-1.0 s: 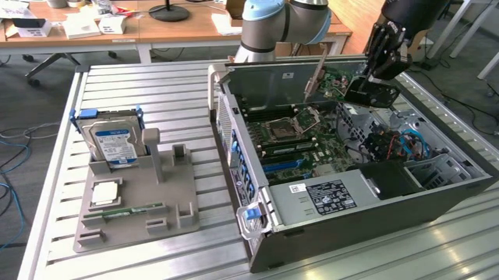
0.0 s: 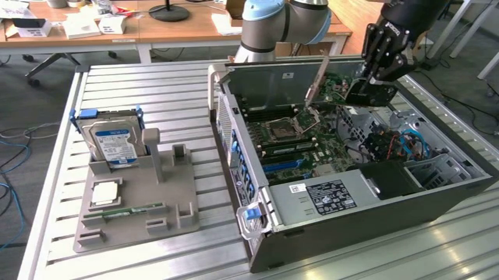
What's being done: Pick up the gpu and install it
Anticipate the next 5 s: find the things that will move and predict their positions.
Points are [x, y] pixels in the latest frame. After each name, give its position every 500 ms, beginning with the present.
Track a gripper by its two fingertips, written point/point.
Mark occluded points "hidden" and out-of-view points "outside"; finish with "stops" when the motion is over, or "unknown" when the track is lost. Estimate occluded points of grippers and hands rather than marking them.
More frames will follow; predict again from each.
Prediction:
green graphics card with metal bracket: [352, 88] [352, 90] [351, 91] [350, 92] [349, 93] [348, 94] [347, 95] [344, 96] [341, 98] stops
gripper: [362, 86]/[365, 92] [361, 87]/[365, 93] [361, 88]/[365, 93] [361, 88]/[366, 94] [360, 88]/[365, 94] [359, 89]/[364, 95] [356, 90]/[361, 96] [353, 93]/[358, 99] [350, 96]/[355, 101] stops

